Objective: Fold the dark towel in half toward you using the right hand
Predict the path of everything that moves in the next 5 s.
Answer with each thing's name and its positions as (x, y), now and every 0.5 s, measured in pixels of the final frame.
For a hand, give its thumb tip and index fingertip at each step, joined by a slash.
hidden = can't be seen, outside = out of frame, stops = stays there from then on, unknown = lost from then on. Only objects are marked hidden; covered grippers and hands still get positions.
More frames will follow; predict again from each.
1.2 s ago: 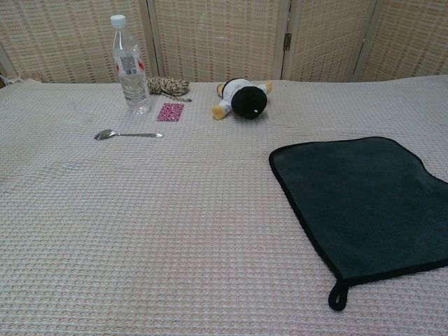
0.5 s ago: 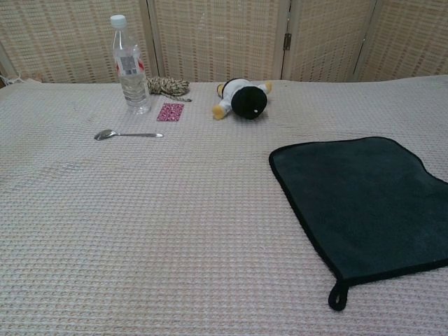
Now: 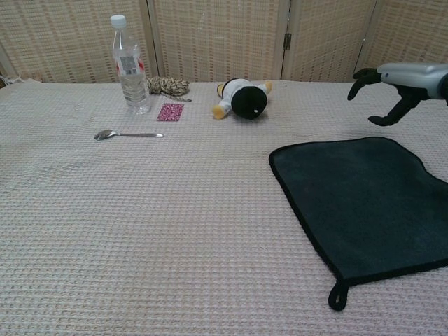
dark towel with yellow underside: (372, 204) (372, 204) (372, 204) (372, 204) (373, 203) (373, 203) (374, 204) (377, 212) (385, 223) (389, 227) (392, 228)
five-fingered robot hand: (370, 118)/(349, 99) (339, 135)/(328, 126) (323, 145)/(315, 141) (321, 147)/(316, 142) (328, 144)/(323, 139) (335, 143)/(330, 138) (340, 150)/(336, 144) (356, 178)/(351, 174) (382, 219)/(375, 215) (398, 247)/(391, 243) (413, 254)/(406, 250)

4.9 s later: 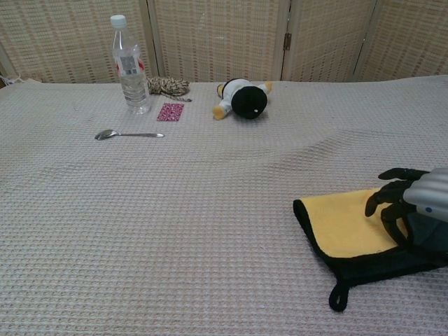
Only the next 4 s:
five-fingered robot hand: (414, 252)/(408, 248) (417, 258)/(386, 236) (426, 262)/(355, 210) (435, 190)/(402, 178) (430, 188)/(402, 176) (440, 193)/(416, 185) outside outside outside

